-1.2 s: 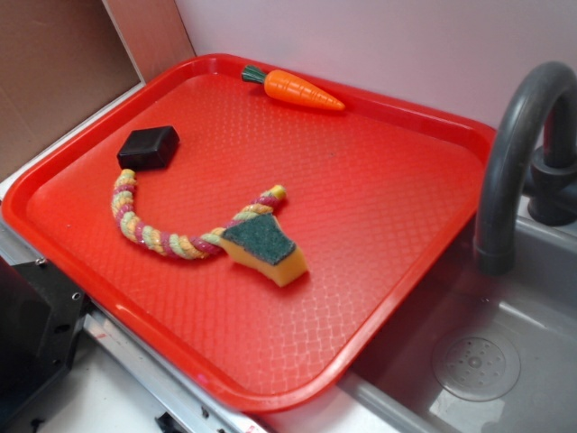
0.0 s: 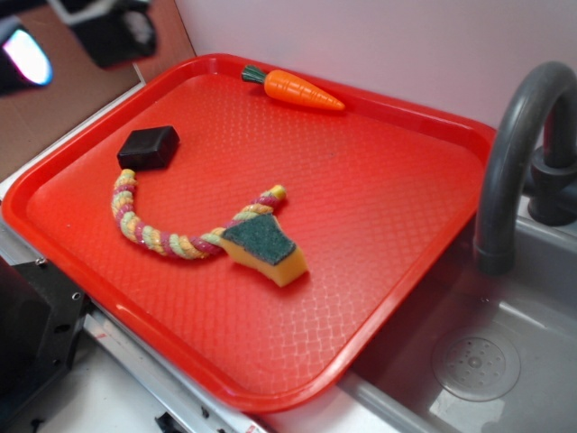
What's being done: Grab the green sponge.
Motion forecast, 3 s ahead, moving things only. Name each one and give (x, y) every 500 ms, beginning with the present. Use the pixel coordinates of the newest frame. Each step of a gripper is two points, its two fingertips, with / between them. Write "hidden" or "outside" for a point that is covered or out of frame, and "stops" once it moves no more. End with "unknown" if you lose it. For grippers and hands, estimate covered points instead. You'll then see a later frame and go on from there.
green and yellow sponge: (264, 249) (264, 249) (264, 249) (264, 249) (264, 247) (253, 220) (240, 194)
robot's right gripper: (60, 81)/(143, 53) (176, 155)/(256, 112) (232, 215)/(310, 179) (245, 252)/(321, 223) (245, 257)/(314, 239) (255, 256)/(306, 244) (199, 142)/(251, 134)

